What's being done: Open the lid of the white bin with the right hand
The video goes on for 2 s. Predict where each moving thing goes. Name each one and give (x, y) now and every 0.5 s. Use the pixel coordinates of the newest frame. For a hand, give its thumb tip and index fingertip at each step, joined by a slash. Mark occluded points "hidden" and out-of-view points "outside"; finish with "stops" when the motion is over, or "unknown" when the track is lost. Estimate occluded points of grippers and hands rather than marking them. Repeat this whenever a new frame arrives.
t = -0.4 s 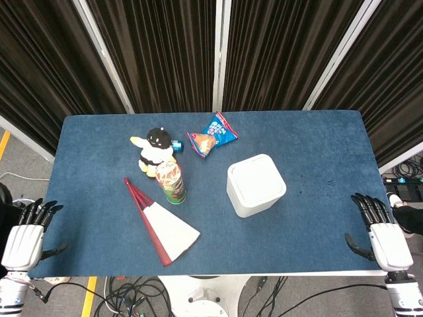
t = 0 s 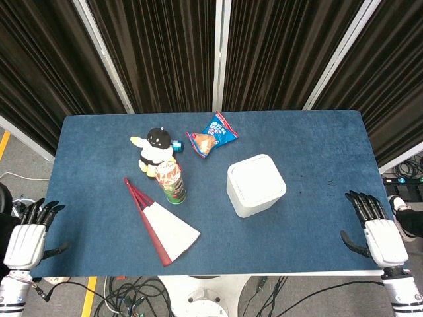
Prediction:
right hand: (342, 232)/(346, 194) (301, 215)/(290, 180) (282, 212)/(269, 185) (286, 207)/(275, 179) (311, 202)/(304, 165)

